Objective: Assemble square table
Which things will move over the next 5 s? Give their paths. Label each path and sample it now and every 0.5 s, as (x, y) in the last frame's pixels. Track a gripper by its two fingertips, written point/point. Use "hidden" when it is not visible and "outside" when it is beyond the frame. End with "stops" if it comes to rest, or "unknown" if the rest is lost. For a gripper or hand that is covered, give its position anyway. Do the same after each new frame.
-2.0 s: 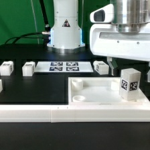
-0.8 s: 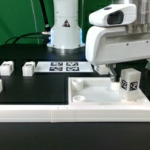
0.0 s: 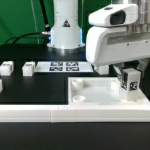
gripper: (125, 80)/(136, 78) (123, 79)/(136, 79) (123, 79)/(136, 80) (125, 78)/(135, 81) (120, 77)/(144, 82) (119, 78)/(148, 81) (118, 80)/(147, 79) (118, 81)/(143, 77) (124, 81)/(134, 79) (123, 81)/(135, 80) (123, 80)/(136, 81)

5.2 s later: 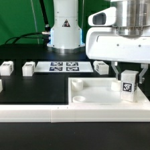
gripper: (123, 80)/(136, 81) (125, 79)/(135, 82) (121, 78)/(141, 83) (118, 78)/(147, 80) (117, 80)/(146, 78) (117, 82)/(141, 78) (124, 81)/(135, 79) (123, 81)/(136, 80) (123, 80)/(136, 81) (124, 79)/(135, 82) (126, 79)/(134, 82)

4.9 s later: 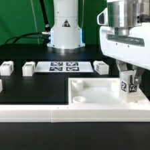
white table leg with tags: (129, 88) (130, 88) (130, 88) (130, 88) (130, 88) (130, 88) (130, 88) (125, 88) (122, 87) stops
white square tabletop: (105, 94) (105, 94) (105, 94) (105, 94) (105, 94) (105, 94) (105, 94) (100, 93) (98, 92) stops
gripper: (126, 79)/(134, 82) (121, 78)/(144, 83) (117, 79)/(147, 81) (117, 80)/(147, 79) (117, 81)/(143, 78) (124, 80)/(136, 79) (123, 80)/(137, 80) (119, 79)/(133, 81) (111, 78)/(136, 82) (110, 63)/(139, 65) (108, 61)/(138, 62)

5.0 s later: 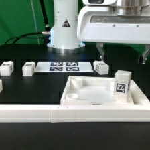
gripper: (108, 61)/(138, 62) (106, 62)/(133, 60) (105, 62)/(132, 61) (100, 61)/(124, 60) (98, 60)/(121, 59) (98, 61)/(119, 60) (95, 60)/(115, 59) (95, 61)/(114, 60) (95, 61)/(114, 60) (95, 61)/(113, 60) (94, 62)/(112, 61)

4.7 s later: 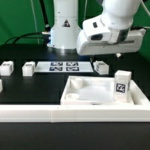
white table leg with tags: (101, 67) (101, 67) (101, 67) (101, 67) (100, 67) (99, 66) (98, 56) (98, 53) (97, 45) (96, 48) (91, 50)
gripper: (95, 61)/(114, 60) (93, 62)/(111, 61) (93, 64)/(111, 62) (91, 66)/(109, 65) (95, 65)/(104, 65) (95, 65)/(103, 65) (94, 53)/(102, 52) (94, 52)/(102, 51) (91, 44)/(100, 44) (90, 47)/(99, 46) (85, 49)/(95, 48)

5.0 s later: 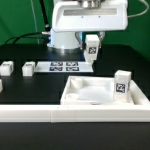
white table leg with tags: (91, 50) (85, 54) (85, 58) (84, 60) (80, 64) (78, 68) (76, 71) (75, 75) (77, 77) (76, 79) (77, 80)
gripper: (85, 49)/(95, 48) (79, 52)/(89, 52) (78, 57)/(89, 57) (77, 58)/(88, 58) (71, 64)/(83, 63) (66, 64)/(78, 64) (64, 65)/(77, 65) (67, 73)/(79, 74) (69, 74)/(81, 75) (68, 76)/(80, 77) (70, 78)/(81, 78)

